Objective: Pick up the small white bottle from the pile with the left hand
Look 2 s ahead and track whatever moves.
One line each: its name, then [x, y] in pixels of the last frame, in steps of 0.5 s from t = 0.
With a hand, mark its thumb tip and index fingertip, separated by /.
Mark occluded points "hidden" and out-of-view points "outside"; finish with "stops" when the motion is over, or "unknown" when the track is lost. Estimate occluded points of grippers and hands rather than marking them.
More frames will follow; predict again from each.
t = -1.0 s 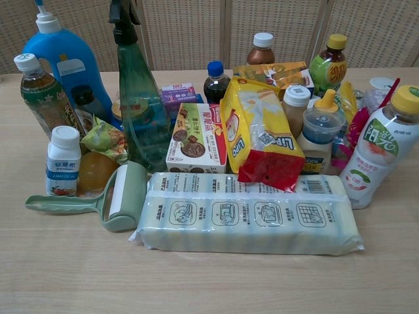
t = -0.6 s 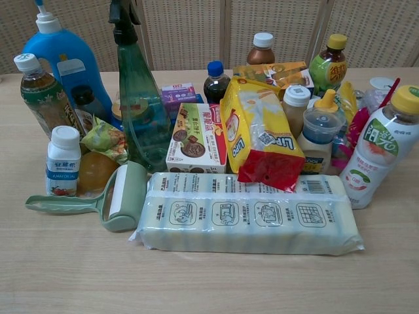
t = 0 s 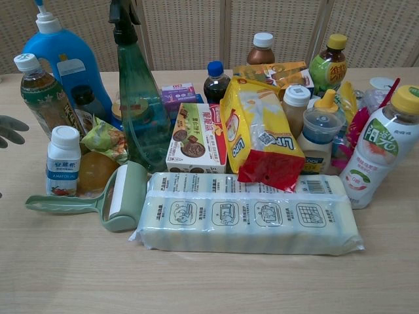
small white yogurt bottle: [64, 163] [64, 163] [64, 163] [65, 171] [39, 131]
green lint roller: [105, 200] [105, 200] [105, 200] [98, 210] [98, 210]
left robot hand: [1, 195]/[29, 128] [24, 191]/[41, 128] [37, 186]/[50, 129] [74, 171]/[68, 135] [51, 130]/[39, 96]

